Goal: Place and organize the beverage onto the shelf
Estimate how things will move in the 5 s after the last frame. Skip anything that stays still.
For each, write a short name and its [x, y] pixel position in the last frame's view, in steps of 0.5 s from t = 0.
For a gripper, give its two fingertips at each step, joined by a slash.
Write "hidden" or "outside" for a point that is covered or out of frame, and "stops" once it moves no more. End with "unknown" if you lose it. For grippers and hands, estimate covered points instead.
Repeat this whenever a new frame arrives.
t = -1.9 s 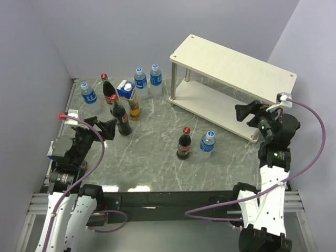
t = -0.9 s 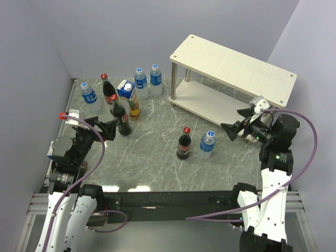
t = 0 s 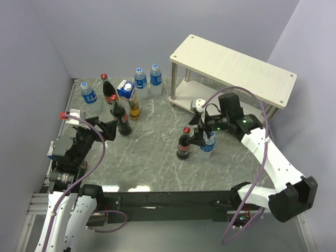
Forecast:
glass Coca-Cola bottle: [184, 144] [184, 144] [184, 144] [185, 143] [189, 143] [194, 135] [202, 114] [205, 108] [207, 110] [203, 115] [200, 117]
robot's left gripper: [98, 117]/[117, 119] [98, 117]/[117, 119] [98, 117]/[117, 119] [98, 117]/[117, 119] [98, 117]/[117, 119] [98, 117]/[117, 120] [98, 117]/[117, 120] [100, 117]/[118, 121] [136, 116]/[146, 129] [182, 115]/[193, 130] [191, 116]/[204, 133]
robot's right gripper: [186, 141]/[189, 124] [180, 139]/[182, 126] [179, 137]/[181, 126] [179, 135]/[180, 130] [182, 135]/[183, 130] [186, 130]/[188, 125] [192, 106]/[196, 101] [216, 84]/[222, 79] [209, 93]/[214, 89] [202, 100]/[205, 96] [201, 101]/[205, 98]

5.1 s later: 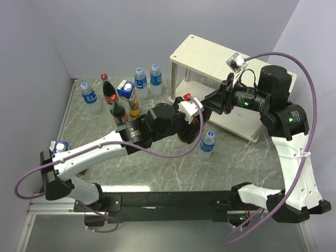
glass Coca-Cola bottle: [200, 117] [200, 117] [192, 115] [180, 111] [174, 62] [182, 47] [189, 38] [192, 38] [196, 40] [199, 40] [200, 40]
robot's left gripper: [191, 114]/[203, 130] [193, 117]/[202, 129] [191, 127]/[200, 139] [179, 118]/[189, 128] [169, 66]/[181, 73] [180, 50]/[192, 56] [186, 42]/[198, 48] [191, 40]/[203, 45] [194, 41]/[206, 47] [197, 43]/[209, 49] [199, 42]/[210, 49]
robot's right gripper: [201, 101]/[205, 97] [202, 100]/[205, 96] [198, 97]/[209, 85] [217, 87]/[231, 78] [212, 123]/[224, 109] [206, 134]/[215, 119] stops

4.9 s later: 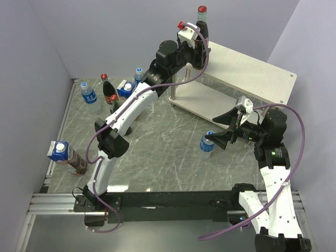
glass Coca-Cola bottle: [200, 40] [201, 40] [202, 40] [203, 39] [202, 38] [200, 36] [196, 34] stops
robot's left gripper: [199, 42]/[210, 49] [200, 42]/[211, 48] [200, 42]/[212, 48] [199, 39]/[213, 48] [199, 39]/[212, 46] [196, 36]/[209, 43] [188, 34]/[206, 42] [189, 36]/[207, 44] [186, 33]/[205, 42] [184, 40]/[202, 50] [161, 49]/[181, 61]

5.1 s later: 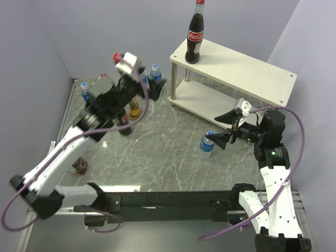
glass Coca-Cola bottle: [121, 117] [121, 117] [121, 117] [121, 117] [121, 117] [120, 117] [133, 118] [154, 116] [170, 111] [173, 114] [174, 116]
robot's left gripper: [145, 68]/[165, 79] [106, 99]/[129, 102] [72, 109]/[95, 105] [72, 110]/[95, 106] [71, 110]/[95, 106] [71, 110]/[95, 105] [79, 108]/[102, 107] [118, 105]/[137, 114] [152, 105]/[163, 118] [167, 110]/[179, 124] [170, 110]/[181, 123]
robot's right gripper: [206, 134]/[214, 118] [185, 130]/[189, 115] [132, 118]/[140, 106] [112, 105]/[125, 95] [107, 104]/[119, 96] [110, 102]/[114, 98] [119, 107]/[123, 103] [150, 98]/[154, 94] [167, 93]/[171, 89] [170, 94]/[174, 90] [173, 93]/[178, 90]

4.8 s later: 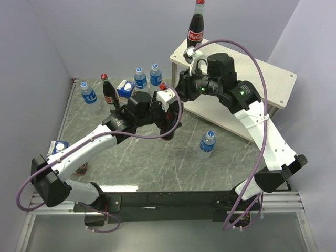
glass Coca-Cola bottle: [174, 114] [174, 118] [173, 122] [175, 116] [182, 93] [190, 70] [188, 70] [184, 74] [180, 71] [181, 74] [182, 78]
robot's left gripper: [170, 111]/[181, 124] [173, 111]/[182, 121] [173, 114]/[182, 124] [170, 121]/[178, 130] [177, 93]/[188, 103] [189, 60]/[201, 70] [188, 72]/[200, 80] [179, 72]/[192, 78] [180, 71]/[192, 76] [179, 70]/[192, 75] [182, 67]/[196, 73]
robot's right gripper: [172, 93]/[176, 90] [175, 93]/[179, 90] [175, 91]/[186, 84] [188, 84]/[200, 74] [218, 109]/[231, 100] [212, 126]/[222, 116] [207, 126]/[215, 112] [183, 105]/[195, 91] [172, 93]/[187, 82] [172, 91]/[184, 82] [175, 97]/[186, 88]

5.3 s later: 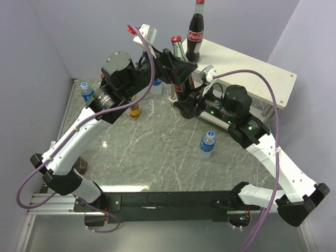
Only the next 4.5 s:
glass Coca-Cola bottle: [183, 81] [192, 78] [201, 73] [203, 65] [204, 58] [205, 57] [208, 57] [210, 56] [212, 49] [213, 43]
robot's left gripper: [181, 58]/[197, 65] [178, 48]/[196, 56] [185, 44]/[203, 52] [182, 41]/[201, 49] [192, 33]/[211, 42] [203, 35]/[209, 39] [209, 36]/[215, 41] [217, 47]/[221, 51] [192, 35]/[201, 43] [162, 58]/[181, 72]
robot's right gripper: [175, 101]/[185, 92] [180, 100]/[190, 92] [190, 93]/[200, 87] [193, 82]/[204, 74] [192, 78]/[204, 71] [192, 78]/[203, 70] [192, 77]/[203, 69] [193, 76]/[204, 68] [196, 71]/[207, 64] [197, 58]/[210, 52]

